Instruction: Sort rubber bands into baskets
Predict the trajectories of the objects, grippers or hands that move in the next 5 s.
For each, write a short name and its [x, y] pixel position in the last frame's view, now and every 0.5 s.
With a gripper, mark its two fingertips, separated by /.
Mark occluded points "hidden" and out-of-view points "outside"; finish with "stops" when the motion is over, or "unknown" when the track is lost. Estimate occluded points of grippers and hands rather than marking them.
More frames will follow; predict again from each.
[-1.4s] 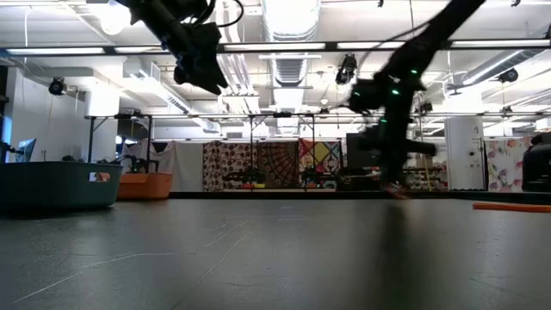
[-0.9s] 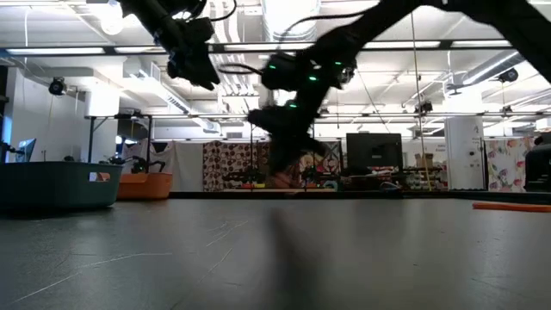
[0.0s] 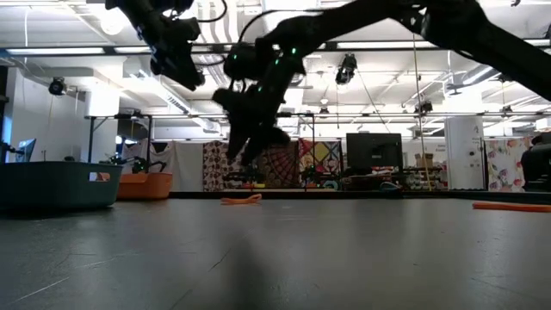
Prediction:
left gripper: [195, 90]/[203, 83] [202, 130]/[210, 124] [210, 169]/[216, 165] [221, 189]/[227, 186] [235, 196]/[240, 193] [248, 202]/[253, 200] [232, 200]/[237, 198] [196, 191]/[200, 190] [161, 183]/[164, 182] [147, 175]/[153, 174] [148, 167]/[159, 165]
right gripper: [229, 161]/[243, 166] [256, 148]/[273, 155] [284, 136]/[302, 145] [295, 131]/[314, 141] [295, 131]/[315, 141] [295, 132]/[315, 141] [299, 126]/[318, 136] [305, 118]/[324, 126] [311, 109]/[329, 117] [336, 108]/[354, 114] [373, 114]/[391, 117]

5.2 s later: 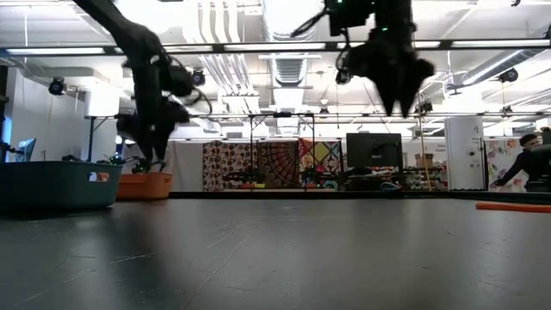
orange rubber band: [513, 208] [513, 208] [513, 208] [515, 204] [432, 193] [299, 175] [253, 195] [251, 203] stops
left gripper: [149, 164]/[161, 161] [197, 123]/[206, 116] [246, 81]/[251, 70] [256, 74]/[260, 61] [255, 74]/[259, 61] [233, 73]/[237, 60] [191, 78]/[194, 66] [208, 99]/[212, 87] [238, 124]/[242, 116] [250, 175]/[255, 169] [259, 206]/[264, 201]
right gripper: [388, 116]/[405, 118] [441, 159]/[456, 162] [494, 201]/[506, 206] [507, 210]/[514, 214] [421, 196]/[426, 198] [294, 173]/[298, 174] [246, 189]/[251, 191] [267, 160]/[275, 163] [298, 76]/[309, 81] [315, 81]/[329, 86] [327, 89]/[344, 92]

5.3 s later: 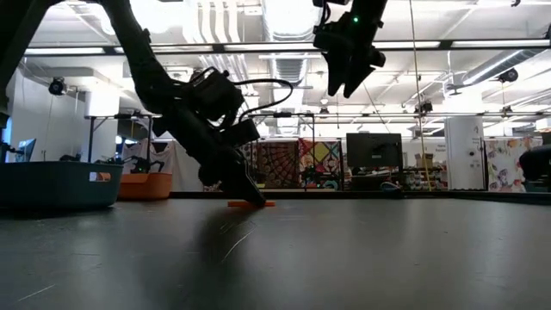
orange rubber band: [251, 203] [251, 203] [252, 203] [251, 203] [251, 203] [244, 186] [217, 164] [143, 166] [142, 175] hidden hidden
left gripper: [261, 207]/[266, 202] [260, 192]/[265, 188] [259, 182]/[265, 179] [260, 192]/[266, 189] [261, 201]/[267, 198] [251, 188]/[255, 185] [218, 165]/[222, 164] [147, 167]/[151, 166] [143, 177]/[146, 176] [137, 175]/[147, 173] [167, 141]/[181, 136]
right gripper: [331, 96]/[346, 98] [331, 94]/[347, 97] [331, 94]/[348, 98] [335, 100]/[353, 103] [339, 106]/[357, 108] [342, 108]/[360, 110] [343, 108]/[360, 110] [338, 111]/[355, 111] [338, 112]/[354, 112] [363, 123]/[374, 123] [433, 147]/[444, 147]

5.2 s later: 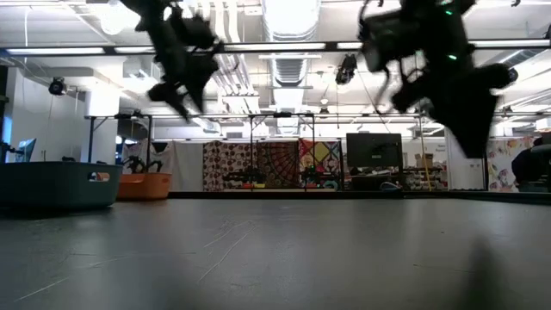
orange rubber band: hidden hidden hidden hidden [525, 202] [386, 194] [296, 191] [263, 192] [241, 194] [263, 208] [263, 208]
left gripper: [189, 121]/[203, 114] [198, 127]/[210, 114] [207, 122]/[217, 104] [229, 95]/[237, 72] [246, 71]/[251, 42] [230, 69]/[232, 36] [210, 91]/[214, 64] [183, 117]/[188, 94] [170, 137]/[177, 115] [208, 154]/[219, 138] [248, 186]/[261, 180]
right gripper: [468, 158]/[481, 158] outside outside outside [513, 201]/[518, 202] [369, 180]/[374, 182] [280, 176]/[286, 179] [250, 181]/[262, 187] [232, 175]/[250, 186] [262, 112]/[280, 131] [279, 52]/[295, 78]

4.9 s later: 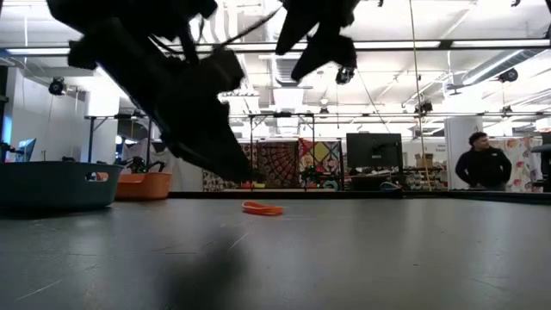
orange rubber band: [263, 208] [263, 208] [261, 209] [238, 203] [162, 160] [152, 159] [141, 158] [134, 171] [135, 178] hidden hidden
left gripper: [247, 183]/[260, 177] [252, 196]/[263, 191] [241, 208]/[255, 205] [225, 201]/[231, 199] [158, 154]/[164, 151] [146, 153]/[150, 150] [133, 152]/[137, 150] [128, 166]/[132, 165] [126, 175]/[134, 178] [162, 146]/[174, 144] [181, 101]/[188, 87]
right gripper: [278, 55]/[294, 81] [282, 40]/[298, 67] [288, 51]/[302, 75] [285, 49]/[300, 73] [270, 36]/[286, 62] [265, 32]/[280, 58] [259, 28]/[275, 55] [264, 33]/[279, 60] [278, 37]/[292, 63] [354, 50]/[368, 78] [470, 46]/[481, 56]

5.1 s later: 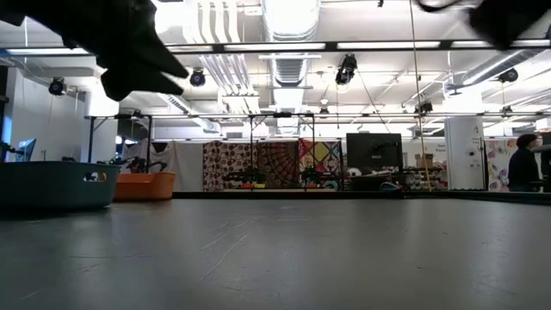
orange rubber band: hidden hidden hidden hidden hidden [525, 211] [377, 201] [270, 207] [263, 211] stops
left gripper: [183, 92]/[189, 75] [204, 83]/[208, 65] [204, 83]/[209, 67] [200, 84]/[207, 71] [190, 83]/[197, 71] [172, 82]/[178, 70] [139, 86]/[142, 68] [131, 96]/[133, 77] [173, 109]/[179, 90] [220, 148]/[238, 132] [235, 201]/[258, 199]
right gripper: [495, 45]/[504, 49] outside outside outside outside [547, 191]/[549, 194] [384, 190]/[390, 191] [259, 195]/[268, 196] [289, 111]/[294, 117] [363, 72]/[367, 78] [391, 81]/[396, 86]

